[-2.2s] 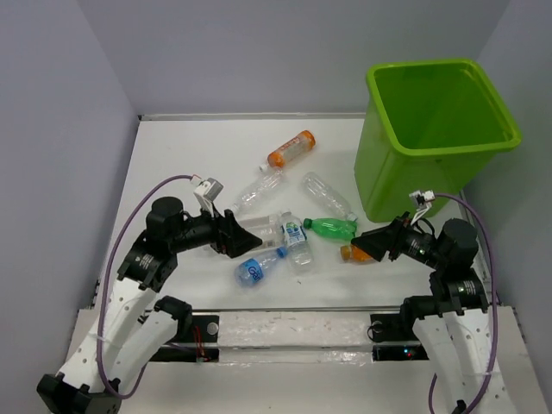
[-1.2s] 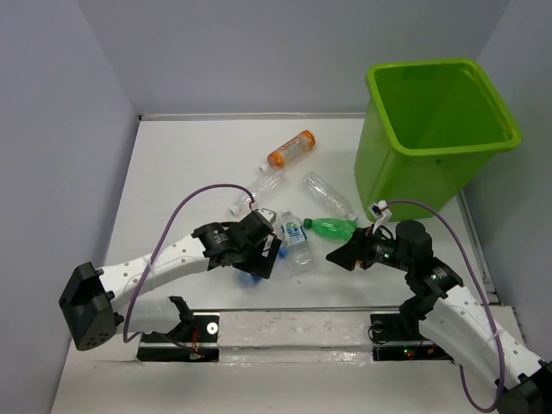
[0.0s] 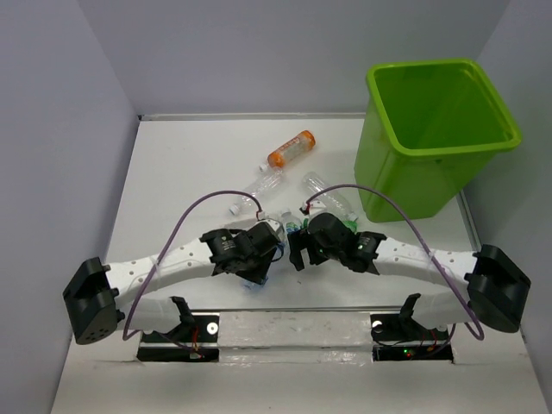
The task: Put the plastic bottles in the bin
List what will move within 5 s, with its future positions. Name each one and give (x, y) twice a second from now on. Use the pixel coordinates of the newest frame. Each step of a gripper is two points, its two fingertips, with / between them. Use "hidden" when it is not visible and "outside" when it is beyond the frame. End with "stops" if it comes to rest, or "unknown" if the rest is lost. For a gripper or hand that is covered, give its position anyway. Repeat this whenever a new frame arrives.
small bottle with blue cap: (261, 267) (258, 242) (256, 205) (272, 169) (336, 117) hidden hidden hidden hidden hidden hidden
clear bottle with blue-green label: (296, 240) (294, 236) (300, 219) (364, 129) (480, 49) hidden hidden hidden hidden hidden hidden
robot's left gripper: (249, 273)/(262, 279) (242, 259)/(256, 264) (238, 223)/(253, 226) (260, 187)/(276, 190) (321, 135)/(338, 140) (382, 97)/(399, 102) (414, 107)/(446, 119) (325, 93)/(362, 108) (285, 223)/(312, 239) (296, 231)/(321, 249) (299, 229)/(323, 249)
robot's right gripper: (290, 255)/(315, 244) (293, 255)/(310, 247) (295, 248)/(313, 240) (354, 152)/(380, 148) (443, 81)/(473, 88) (465, 99)/(480, 103) (419, 174)/(446, 173) (372, 240)/(394, 240) (368, 241)/(389, 255) (368, 238)/(387, 258) (364, 235)/(381, 255)

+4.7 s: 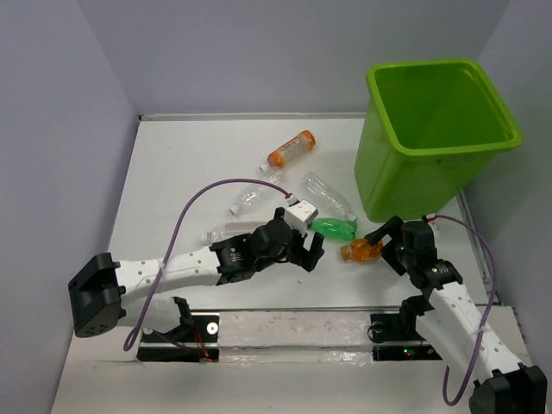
short orange bottle: (363, 249) (362, 248) (361, 251) (367, 240) (373, 229) (397, 168) (417, 118) (410, 145) hidden hidden hidden
green bottle: (331, 228) (331, 228) (331, 228) (332, 229) (332, 230) (331, 235) (337, 225) (362, 180) (412, 92) (414, 125) (408, 149)
robot's left gripper: (297, 233)/(322, 251) (303, 223)/(328, 243) (318, 210)/(339, 232) (326, 207)/(343, 231) (327, 215)/(341, 239) (328, 227)/(338, 243) (328, 222)/(339, 239) (346, 179)/(360, 197) (395, 85)/(417, 101) (413, 88)/(445, 101) (341, 73)/(380, 89)
robot's right gripper: (367, 235)/(385, 255) (363, 235)/(380, 254) (365, 236)/(379, 251) (366, 240)/(381, 252) (371, 229)/(385, 234) (395, 155)/(413, 158) (429, 83)/(460, 93) (452, 91)/(478, 101) (418, 184)/(418, 184) (374, 224)/(374, 224) (355, 223)/(357, 221)

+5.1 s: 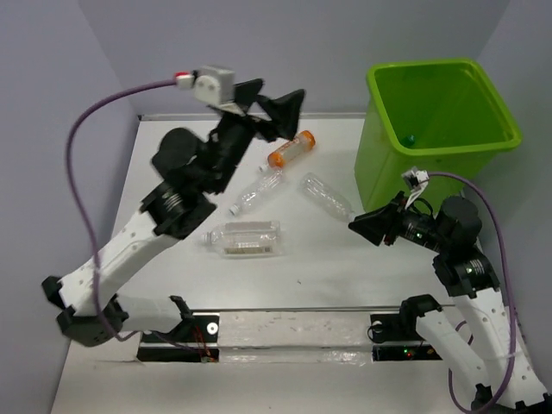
large clear square bottle: (245, 239) (245, 239) (245, 239) (244, 243) (243, 248) (290, 182) (344, 106) (425, 76) (425, 116) hidden hidden
robot's left gripper: (273, 81)/(313, 92) (190, 201)/(222, 195) (164, 214)/(192, 203) (158, 215)/(185, 205) (159, 216)/(185, 205) (159, 216)/(185, 205) (162, 212)/(191, 202) (223, 206)/(255, 211) (256, 184)/(286, 195) (253, 181)/(279, 192) (249, 179)/(274, 189)
robot's right gripper: (348, 222)/(354, 217) (271, 239)/(287, 216) (242, 235)/(250, 207) (239, 248)/(243, 221) (240, 260)/(243, 233) (242, 262)/(248, 237) (293, 145)/(325, 122) (470, 50)/(515, 64) (435, 71)/(478, 82) (348, 112)/(385, 99) (297, 169)/(322, 150)

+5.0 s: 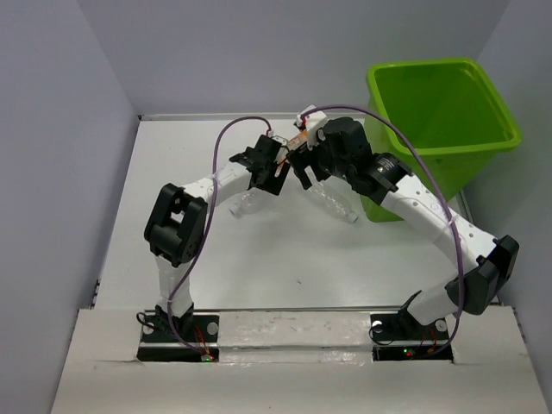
slim clear bottle: (257, 191) (251, 194) (249, 187) (247, 165) (268, 151) (309, 134) (372, 91) (430, 78) hidden hidden hidden
slim clear bottle: (329, 198) (329, 198) (329, 198) (325, 194) (423, 73) (409, 119) (411, 150) stops
robot's left gripper: (249, 179)/(274, 189) (243, 193)/(263, 200) (241, 186)/(263, 190) (241, 160)/(264, 165) (263, 146)/(284, 155) (305, 127)/(326, 141) (365, 87)/(389, 102) (421, 72)/(451, 89) (379, 69)/(411, 84) (270, 97)/(300, 109) (272, 146)/(293, 160)
robot's right gripper: (297, 169)/(322, 150) (304, 175)/(329, 160) (310, 197)/(332, 183) (311, 194)/(320, 188) (404, 64)/(427, 61) (404, 72)/(444, 75) (486, 128)/(486, 128) (409, 188)/(409, 188) (393, 204)/(393, 204) (391, 203)/(391, 203) (396, 201)/(396, 201)

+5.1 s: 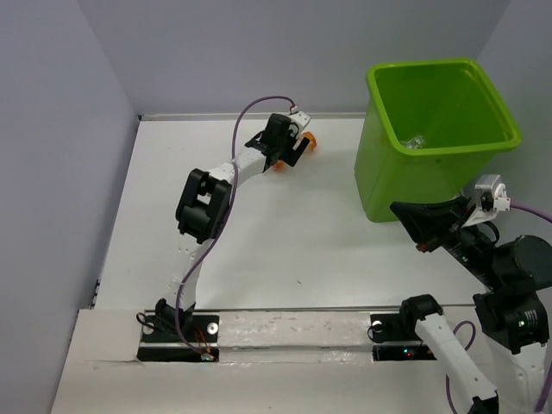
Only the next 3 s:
tall bottle with orange label: (291, 153) (289, 151) (304, 106) (346, 136) (367, 156) (416, 111) (467, 60)
robot's left gripper: (273, 141)/(294, 156) (275, 155)/(288, 164) (289, 105)/(307, 118) (333, 149)/(345, 167) (352, 170)/(362, 191) (297, 165)/(321, 191) (218, 201)/(248, 215)
robot's right gripper: (393, 198)/(393, 198) (380, 190)/(380, 190) (355, 186)/(371, 179) (359, 161)/(373, 147) (361, 148)/(372, 137) (423, 63)/(438, 62) (441, 55)/(485, 62)

